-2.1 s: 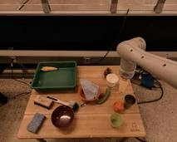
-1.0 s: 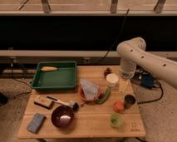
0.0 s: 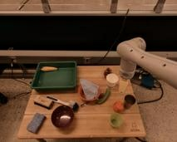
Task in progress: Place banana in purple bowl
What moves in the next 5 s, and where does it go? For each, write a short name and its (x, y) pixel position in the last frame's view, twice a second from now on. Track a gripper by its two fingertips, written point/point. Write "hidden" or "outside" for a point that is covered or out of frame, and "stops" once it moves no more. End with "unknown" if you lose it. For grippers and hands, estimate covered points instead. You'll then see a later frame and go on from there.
robot's right gripper: (127, 81)/(123, 96) (127, 73)/(121, 87) (123, 54)/(116, 67) (116, 45)/(109, 58) (117, 45)/(109, 58) (108, 48)/(103, 63) (92, 53)/(88, 68) (85, 56)/(82, 70) (77, 60)/(75, 72) (69, 63)/(67, 76) (64, 65)/(62, 78)

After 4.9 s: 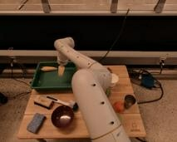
yellow toy banana: (49, 69) (49, 69) (49, 69) (49, 69) (49, 68) (49, 68) (49, 68) (46, 69) (45, 69) (45, 70) (47, 72)
robot's right gripper: (64, 65)/(62, 78) (64, 65)/(62, 78) (64, 65)/(62, 78) (59, 67)/(57, 79) (56, 67)/(54, 78) (56, 67)/(54, 78) (56, 67)/(54, 78) (49, 70)/(48, 82) (48, 70)/(48, 82) (49, 72)/(49, 79) (51, 74)/(51, 75)

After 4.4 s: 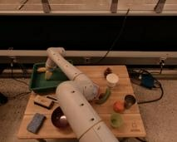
yellow toy banana: (45, 69) (47, 71) (49, 73) (51, 75) (51, 75) (52, 75) (53, 74) (53, 73) (53, 74) (53, 75) (53, 76)
green plastic tray: (52, 77) (53, 78) (54, 79) (55, 80) (55, 80) (55, 80) (55, 79) stops
robot's right gripper: (49, 72)/(48, 80) (51, 74)/(51, 76) (53, 74)/(53, 75) (55, 75)/(55, 75) (55, 71)/(55, 79) (56, 70)/(55, 82) (56, 70)/(55, 82) (56, 70)/(55, 82) (55, 71)/(54, 83) (55, 74)/(55, 81) (55, 77)/(55, 77)

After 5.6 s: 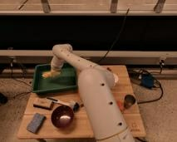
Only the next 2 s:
yellow toy banana: (51, 74) (48, 77) (46, 87) (45, 98) (50, 106)
robot's right gripper: (53, 75)/(53, 76) (50, 78)/(51, 79) (49, 87)/(49, 88) (50, 97)/(50, 98) (54, 103)/(53, 109)

